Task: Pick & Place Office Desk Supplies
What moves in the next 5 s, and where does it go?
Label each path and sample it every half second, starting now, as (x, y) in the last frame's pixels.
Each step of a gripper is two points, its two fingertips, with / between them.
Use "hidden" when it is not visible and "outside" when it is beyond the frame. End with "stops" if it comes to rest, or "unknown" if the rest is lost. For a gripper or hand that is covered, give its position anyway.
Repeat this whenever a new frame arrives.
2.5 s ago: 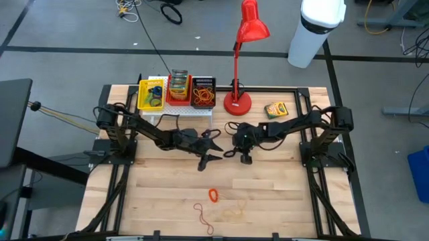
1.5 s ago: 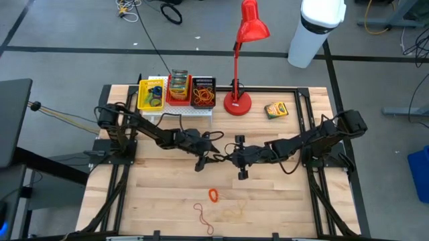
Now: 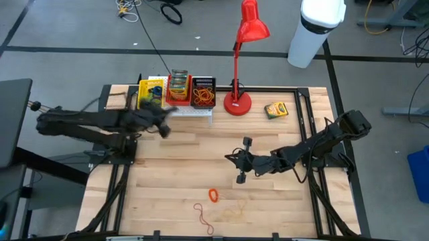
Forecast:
black hair tie: (177, 108) hidden hidden hidden (151, 91) stops
yellow rubber band: (235, 210) (235, 210) (235, 210) (235, 210) (235, 210) (235, 210) (235, 210) (232, 207) (226, 191) (212, 130) (199, 93)
robot's left gripper: (172, 112)/(172, 113) (150, 97)/(151, 97) (150, 93)/(153, 95) (151, 93)/(156, 98) (178, 125)/(178, 126) (182, 142)/(182, 142) stops
robot's right gripper: (225, 156)/(225, 156) (225, 157)/(225, 156) (224, 157)/(224, 157) (224, 157)/(225, 157) (228, 166)/(228, 166) (236, 191)/(236, 188) (241, 216)/(238, 208) (240, 217)/(238, 212) (230, 191)/(230, 190) (211, 128)/(211, 128) (203, 86)/(203, 86)

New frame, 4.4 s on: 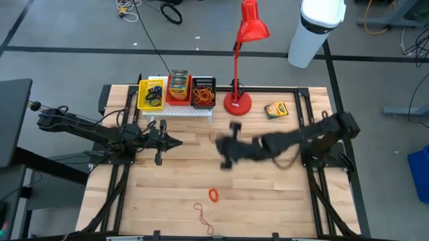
yellow rubber band: (214, 139) (200, 94) (198, 92) (203, 92) stops
yellow and green crayon box: (276, 110) (276, 110) (276, 110) (276, 110) hidden (276, 110) (276, 110) (276, 111) (273, 118) (273, 119) (264, 124)
robot's right gripper: (216, 142)/(216, 142) (205, 88)/(205, 88) (202, 86)/(202, 85) (204, 92)/(208, 87) (250, 106)/(250, 106) (278, 103)/(280, 103) (286, 98)/(287, 98) (278, 102)/(278, 102) (256, 120)/(257, 120) (280, 106)/(281, 106) (274, 117)/(274, 117)

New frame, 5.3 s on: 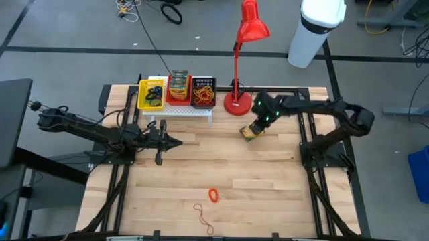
yellow and green crayon box: (252, 131) (252, 131) (252, 131) (253, 131) (252, 131) (249, 131) (246, 130) (236, 129) stops
robot's left gripper: (183, 143)/(183, 143) (183, 143)/(183, 143) (183, 143)/(183, 143) (183, 143)/(183, 143) (183, 143)/(183, 143) (183, 143)/(183, 143) (183, 143)/(183, 143) (182, 142)/(182, 142) (187, 143)/(186, 143) (192, 144)/(192, 146) (192, 144)/(192, 146)
robot's right gripper: (254, 128)/(254, 128) (267, 130)/(270, 129) (264, 130)/(267, 129) (268, 126)/(271, 125) (265, 127)/(267, 127) (261, 128)/(264, 128) (259, 129)/(259, 129) (248, 124)/(248, 124) (243, 128)/(243, 128) (243, 130)/(247, 124) (238, 139)/(245, 129)

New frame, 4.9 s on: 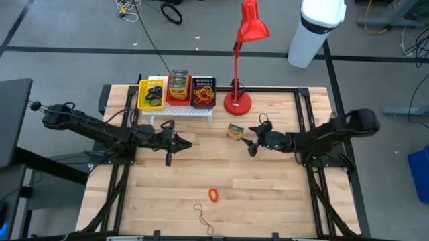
yellow and green crayon box: (235, 132) (235, 133) (214, 140) (194, 147) (189, 149) (190, 149) (190, 149) (190, 149) (190, 149) (187, 128) (182, 101)
robot's left gripper: (192, 144)/(192, 146) (192, 144)/(192, 146) (185, 135)/(185, 137) (178, 132)/(179, 134) (180, 133)/(180, 135) (182, 134)/(182, 138) (187, 136)/(189, 148) (193, 142)/(194, 155) (191, 145)/(192, 151) (184, 131)/(184, 136) (172, 93)/(172, 98)
robot's right gripper: (241, 139)/(249, 129) (234, 134)/(238, 128) (223, 139)/(224, 135) (192, 151)/(192, 146) (189, 151)/(189, 145) (190, 152)/(191, 140) (213, 147)/(215, 135) (231, 137)/(233, 132) stops

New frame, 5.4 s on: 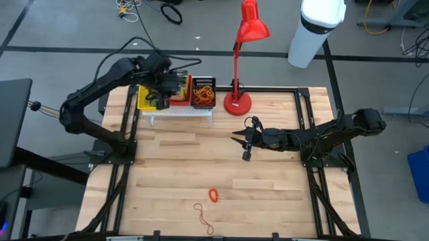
yellow and green crayon box: (179, 80) (179, 87) (178, 93) stops
orange hair tie: (213, 195) (213, 195) (213, 195) (213, 195) (213, 195) (213, 195) (214, 195) (211, 184) (185, 141) (168, 111) (155, 90)
robot's left gripper: (175, 90)/(176, 94) (178, 91)/(178, 97) (174, 83)/(175, 95) (179, 105)/(179, 113) (198, 163)/(198, 163) (208, 193)/(208, 195) (214, 195)/(212, 202) (211, 191)/(211, 191) (190, 147)/(190, 148) (152, 102)/(153, 102) (155, 92)/(156, 92)
robot's right gripper: (231, 138)/(232, 133) (231, 138)/(232, 133) (231, 138)/(232, 133) (231, 139)/(232, 135) (225, 147)/(225, 146) (227, 147)/(227, 147) stops

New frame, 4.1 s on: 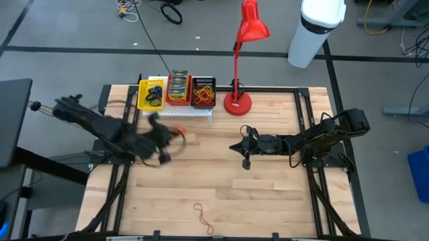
orange hair tie: (179, 131) (165, 106) (154, 90) (155, 94) (156, 94) (156, 94) (156, 94) (156, 94) (156, 94) (156, 94) hidden
red rubber band: (204, 219) (204, 219) (204, 219) (204, 219) (204, 219) (204, 219) (204, 219) (204, 219) (202, 211) (201, 162) (202, 103)
robot's left gripper: (181, 134)/(181, 135) (149, 100)/(150, 100) (153, 92)/(153, 92) (151, 92)/(156, 95) (163, 114)/(164, 118) (188, 165)/(188, 165) (198, 192)/(196, 197) (204, 205)/(200, 215) (200, 208)/(200, 208) (205, 160)/(205, 160) (200, 92)/(200, 92)

